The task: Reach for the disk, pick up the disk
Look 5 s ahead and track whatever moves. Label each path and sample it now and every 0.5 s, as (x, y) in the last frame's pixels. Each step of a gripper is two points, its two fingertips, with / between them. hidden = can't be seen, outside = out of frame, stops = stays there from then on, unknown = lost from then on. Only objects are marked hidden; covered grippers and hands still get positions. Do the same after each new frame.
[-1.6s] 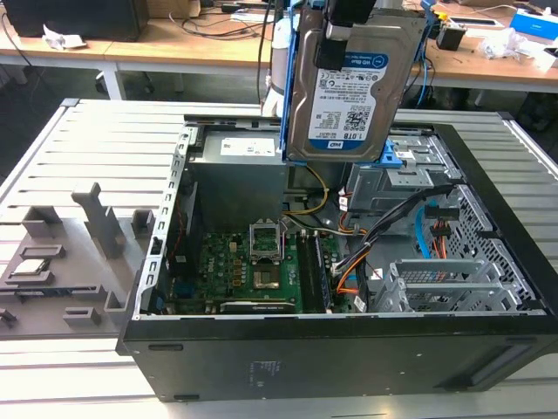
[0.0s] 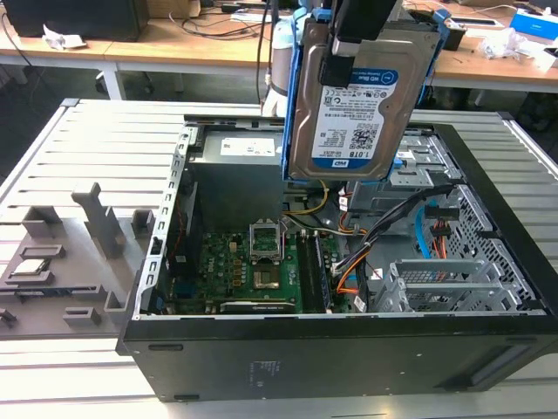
hard disk in blue caddy: (355, 100) (358, 105) (361, 111) (363, 115) (366, 121) (369, 126) (371, 131) (373, 137) (376, 143) (379, 151) (382, 156)
black robot gripper: (335, 85)/(332, 75) (337, 91)/(335, 81) (340, 98)/(337, 88) (341, 104)/(339, 93) (343, 110)/(340, 100) (345, 115)/(342, 104) (346, 120)/(344, 109) (348, 126)/(345, 115) (350, 133)/(347, 122) (353, 141)/(350, 129) (355, 148)/(352, 135)

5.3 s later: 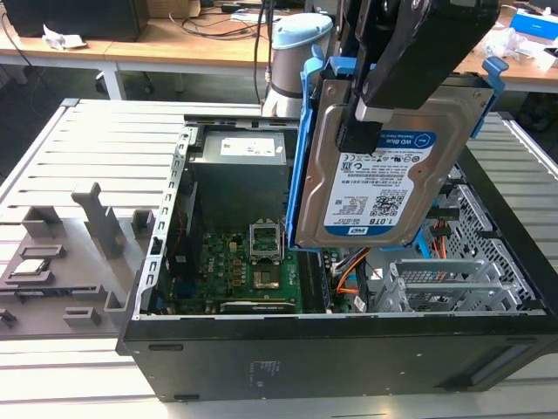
hard disk in blue caddy: (384, 160) (390, 166) (395, 172) (401, 178) (413, 183) (430, 184) (449, 185) (461, 187) (469, 190) (477, 193) (483, 197)
black robot gripper: (357, 152)/(353, 139) (362, 160)/(358, 146) (367, 168)/(363, 154) (372, 176)/(368, 161) (385, 182)/(381, 167) (407, 182)/(402, 167) (430, 182)/(423, 167) (445, 184)/(437, 169) (455, 187)/(447, 173) (464, 192)/(456, 177) (470, 195)/(463, 180)

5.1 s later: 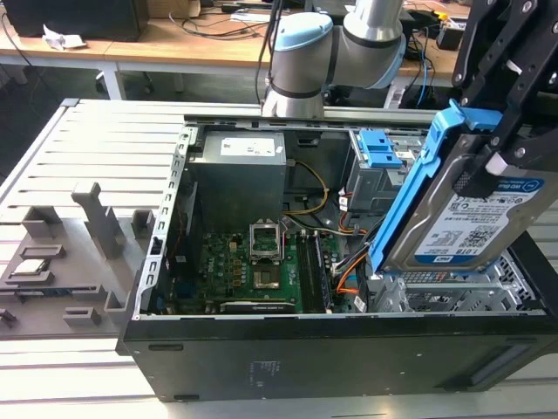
hard disk in blue caddy: (484, 197) (485, 203) (490, 206) (500, 205) (511, 204) (521, 203) (530, 202) (536, 204) (542, 206) (538, 209) (527, 212)
black robot gripper: (472, 196)/(464, 181) (474, 203)/(466, 188) (480, 206)/(472, 191) (492, 204)/(484, 190) (505, 202)/(496, 188) (517, 201)/(508, 186) (528, 199)/(518, 186) (535, 202)/(525, 188) (543, 204)/(533, 190) (539, 207)/(529, 193) (529, 210)/(519, 196)

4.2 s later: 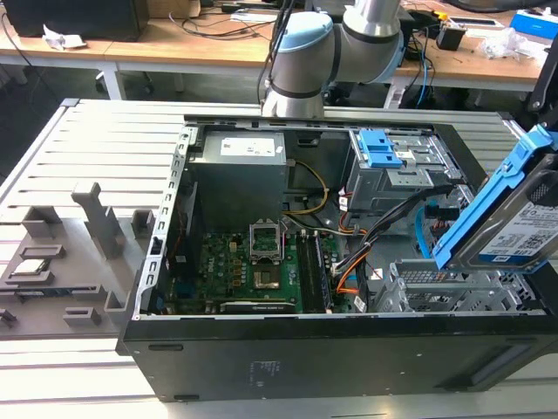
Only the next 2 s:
hard disk in blue caddy: (544, 207) (533, 210) (523, 213) (512, 216) (502, 219)
black robot gripper: (546, 205)/(535, 191) (535, 208)/(525, 194) (524, 211)/(515, 197) (513, 214)/(505, 201) (503, 217)/(495, 204)

